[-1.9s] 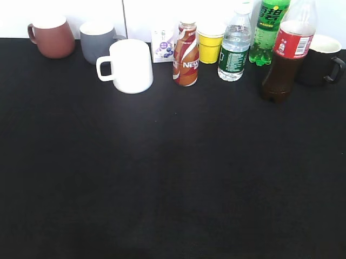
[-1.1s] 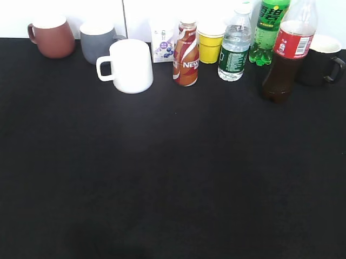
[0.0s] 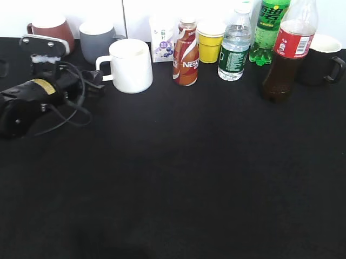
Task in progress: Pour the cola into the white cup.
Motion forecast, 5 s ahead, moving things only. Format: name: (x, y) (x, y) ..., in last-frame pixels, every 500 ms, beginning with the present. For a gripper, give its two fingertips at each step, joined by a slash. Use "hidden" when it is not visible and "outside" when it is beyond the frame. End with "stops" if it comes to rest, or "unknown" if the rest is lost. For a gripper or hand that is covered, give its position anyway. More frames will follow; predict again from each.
white mug: (128, 66) (125, 65) (120, 70) (115, 74) (111, 77) (111, 77) (111, 77) (125, 90) (134, 101) (136, 109) (136, 113)
cola bottle with red label: (289, 51) (289, 51) (289, 51) (289, 51) (289, 51) (289, 50) (283, 48) (242, 38) (212, 39) (201, 51) (200, 55)
robot's left gripper: (82, 74)/(99, 76) (99, 65)/(101, 65) (89, 58)/(91, 58) (85, 58)/(86, 59) (85, 58)/(86, 59) (85, 58)/(86, 58) (85, 58)/(86, 58) (94, 61)/(95, 62) (116, 68)/(118, 68) (120, 77)/(122, 78) (122, 83)/(123, 84)
robot's right gripper: outside outside outside outside (288, 75)/(323, 75) (266, 61)/(295, 60) (263, 62)/(281, 60) (233, 23)/(251, 13) (207, 54)/(219, 32) (219, 49)/(225, 27) (220, 44)/(224, 22)

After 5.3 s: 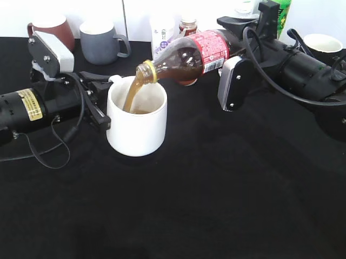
white mug: (137, 115) (137, 115) (137, 112) (134, 99) (110, 69) (128, 67) stops
cola bottle with red label: (200, 54) (200, 54) (202, 47) (229, 31) (246, 23) (264, 29) (275, 35) (289, 42) (284, 44) (280, 47) (278, 47)
robot's left gripper: (122, 83)/(123, 84) (122, 82)/(124, 83) (122, 79)/(123, 80) (117, 69)/(118, 70) (83, 53)/(85, 53) (105, 55)/(106, 56) (86, 63)/(97, 65) (54, 42)/(68, 44) (62, 46)/(75, 49) (61, 45)/(75, 48) outside/(10, 144)
robot's right gripper: (220, 43)/(224, 21) (221, 42)/(224, 20) (222, 42)/(227, 19) (216, 42)/(231, 22) (221, 32)/(239, 28) (237, 41)/(255, 40) (252, 39)/(272, 37) (272, 54)/(291, 55) (260, 57)/(286, 58) (263, 68)/(293, 67) (305, 131)/(343, 131)

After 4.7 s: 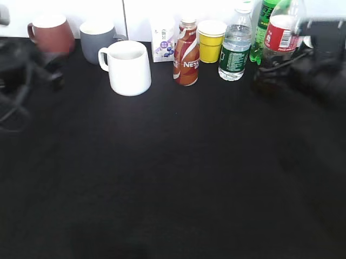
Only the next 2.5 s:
robot's left gripper: (46, 59)/(60, 62) outside outside outside outside outside
robot's right gripper: (267, 63)/(298, 63) outside outside outside outside outside

